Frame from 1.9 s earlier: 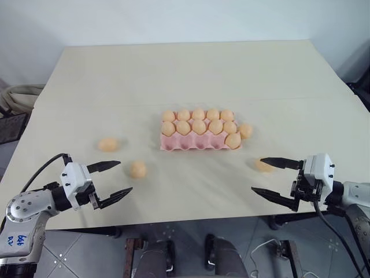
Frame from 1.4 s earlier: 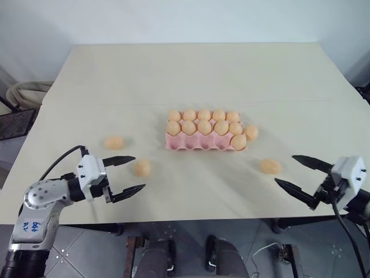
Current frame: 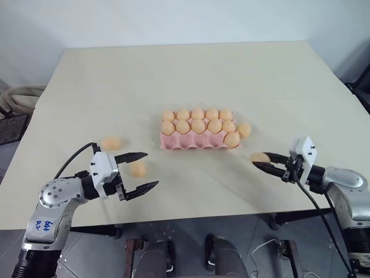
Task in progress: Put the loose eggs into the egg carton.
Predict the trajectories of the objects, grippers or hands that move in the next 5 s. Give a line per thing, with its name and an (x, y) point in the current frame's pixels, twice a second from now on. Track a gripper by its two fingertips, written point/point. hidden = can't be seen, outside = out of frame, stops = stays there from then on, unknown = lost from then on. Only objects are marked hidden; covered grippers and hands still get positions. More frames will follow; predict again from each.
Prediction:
beige egg: (260, 159) (220, 129) (218, 139) (220, 141) (211, 138) (210, 138) (209, 138) stops
beige egg: (244, 130) hidden hidden (248, 131) (238, 129) (237, 128) (237, 127) (228, 118) (193, 132) (191, 137) (190, 140)
beige egg: (138, 169) (139, 168) (138, 169) (140, 168) (134, 168) (132, 170) (131, 171) (125, 173) (130, 171) stops
beige egg: (111, 144) (112, 143) (109, 144) (112, 142) (103, 144) (103, 144) (101, 145) (95, 147) (98, 145) stops
left gripper: (148, 154)/(159, 181) (147, 152)/(160, 178) (150, 151)/(161, 176) (159, 146)/(168, 171) (157, 145)/(167, 169) (146, 149)/(159, 172) (142, 148)/(157, 170) (139, 145)/(153, 171) (124, 151)/(141, 174) (98, 158)/(118, 178) (75, 180)/(97, 197)
right gripper: (261, 153)/(252, 162) (223, 121)/(213, 132) (234, 132)/(222, 146) (288, 143)/(268, 158) (284, 139)/(264, 153) (255, 119)/(240, 131) (243, 122)/(230, 131) (231, 112)/(220, 123) (196, 126)/(187, 140) (224, 134)/(216, 157) (249, 159)/(245, 188)

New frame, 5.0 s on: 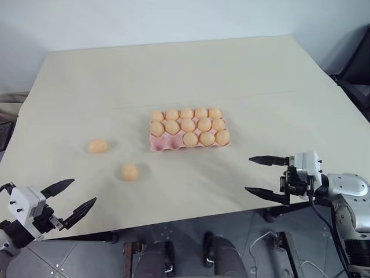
beige egg: (207, 138) (209, 138) (211, 139) (215, 139) (214, 139) (213, 138) (209, 137) (211, 138) (209, 138) (211, 138) (212, 138)
beige egg: (190, 140) (193, 140) (194, 139) (198, 139) (197, 138) (196, 137) (193, 137) (194, 137) (193, 137) (195, 137) (196, 137)
beige egg: (129, 172) (132, 171) (133, 167) (153, 146) (177, 140) (180, 138) (177, 138) (179, 138) (176, 138) (179, 138) (180, 138)
beige egg: (98, 146) (101, 145) (103, 144) (107, 142) (108, 142) (106, 143) (103, 144) (105, 143) (106, 145) (131, 129) (161, 126)
left gripper: (75, 180)/(97, 197) (109, 168)/(127, 186) (128, 159)/(143, 171) (155, 137)/(167, 151) (177, 132)/(189, 145) (179, 124)/(192, 142) (103, 127)/(125, 142) (73, 152)/(99, 159) (101, 134)/(122, 141) (134, 119)/(148, 127) (165, 117)/(173, 128)
right gripper: (249, 159)/(245, 188) (250, 151)/(243, 180) (248, 151)/(240, 179) (250, 154)/(242, 182) (257, 159)/(245, 185) (255, 156)/(242, 183) (244, 154)/(235, 181) (239, 149)/(232, 177) (248, 152)/(239, 180) (251, 151)/(241, 179) (257, 151)/(244, 178)

